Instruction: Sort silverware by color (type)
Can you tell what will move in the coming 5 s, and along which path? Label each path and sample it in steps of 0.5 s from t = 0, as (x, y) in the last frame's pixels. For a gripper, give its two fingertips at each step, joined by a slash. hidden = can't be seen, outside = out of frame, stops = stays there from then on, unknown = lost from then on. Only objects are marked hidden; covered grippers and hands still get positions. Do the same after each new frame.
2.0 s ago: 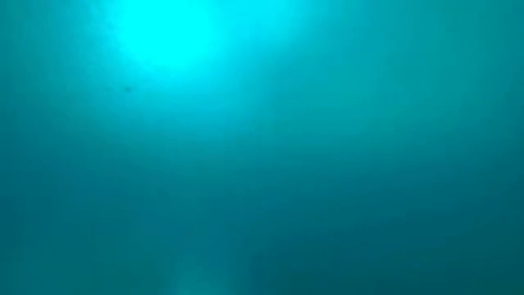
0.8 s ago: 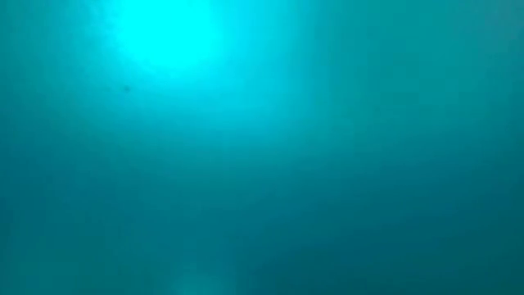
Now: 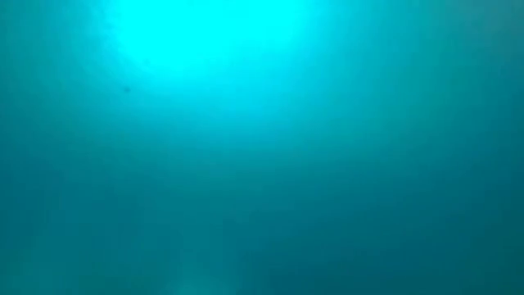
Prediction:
robot's right gripper: outside outside outside outside (473, 260)/(473, 260) (346, 211)/(346, 211) (317, 188)/(317, 189) (323, 199)/(323, 199) (325, 213)/(325, 213) (323, 205)/(323, 205) (266, 133)/(267, 133)

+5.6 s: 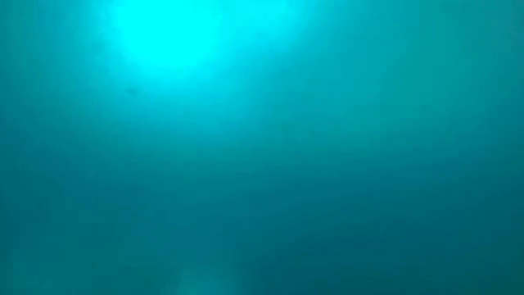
robot's left gripper: (120, 20)/(118, 10) (123, 27)/(123, 19) (138, 55)/(140, 49) (151, 105)/(154, 102) (148, 141)/(150, 140) (161, 154)/(161, 156) (166, 169)/(165, 171) (172, 172)/(171, 175) (163, 177)/(162, 177) (166, 165)/(165, 164) (173, 159)/(172, 160)
robot's right gripper: (262, 140)/(263, 139) (277, 128)/(280, 128) (294, 136)/(296, 136) (296, 137)/(298, 136) (296, 136)/(298, 136) (296, 137)/(297, 136) (294, 136)/(294, 135) stops

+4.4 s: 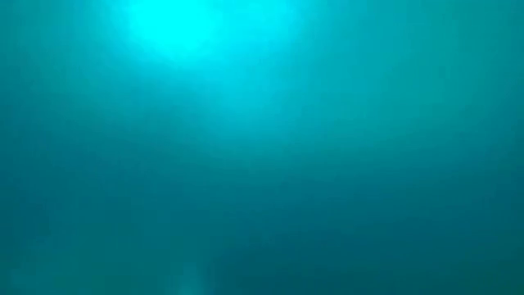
robot's left gripper: (168, 167)/(168, 167) (172, 159)/(172, 159) (169, 165)/(167, 168) (174, 176)/(171, 180) (170, 191)/(166, 194) (171, 186)/(170, 187) (177, 159)/(176, 158) (159, 133)/(157, 131) (114, 140)/(109, 136) (111, 138)/(107, 134) (118, 116)/(116, 112)

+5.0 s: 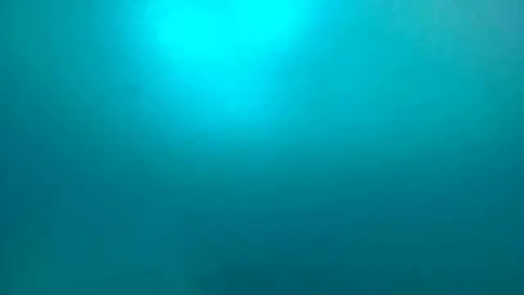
robot's left gripper: (118, 116)/(116, 112) (66, 90)/(73, 83) outside outside outside outside outside (119, 95)/(122, 96) (119, 139)/(123, 141) (151, 124)/(161, 128) (164, 138)/(175, 143)
robot's right gripper: (285, 132)/(287, 132) (281, 130)/(283, 130) (281, 130)/(283, 130) (280, 130)/(283, 130) (280, 130)/(283, 130) (280, 130)/(283, 130) (280, 130)/(282, 130) (276, 128)/(279, 128) stops

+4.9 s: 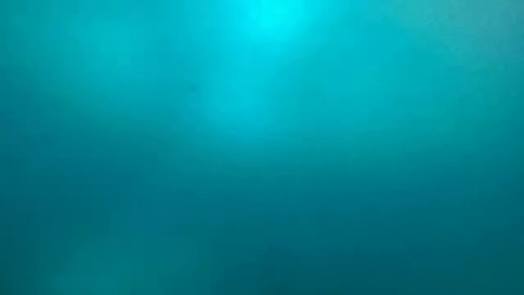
robot's left gripper: (166, 134)/(178, 139) (143, 150)/(153, 154) (151, 167)/(154, 171) (150, 169)/(147, 172) (147, 176)/(142, 177) (144, 187)/(139, 188) (148, 183)/(148, 183) (164, 170)/(164, 170) (175, 140)/(175, 140) (152, 105)/(151, 105) (135, 97)/(133, 96)

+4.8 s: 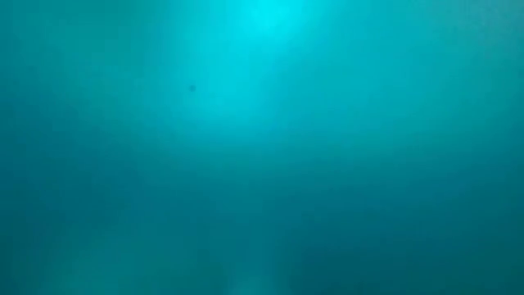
robot's left gripper: (135, 97)/(133, 96) (134, 98)/(132, 96) (107, 81)/(104, 77) (111, 78)/(107, 76) (112, 90)/(107, 90) (137, 102)/(134, 103) (172, 99)/(169, 100) (208, 112)/(203, 109) (240, 119)/(233, 113) (261, 145)/(252, 134) (275, 167)/(267, 161)
robot's right gripper: (273, 126)/(276, 126) (273, 126)/(276, 126) (259, 115)/(261, 115) (256, 113)/(260, 114) (272, 117)/(275, 117) (309, 99)/(312, 100) (350, 86)/(353, 85) (394, 84)/(396, 84) (417, 123)/(417, 123) (427, 134)/(426, 132) (419, 128)/(418, 127)

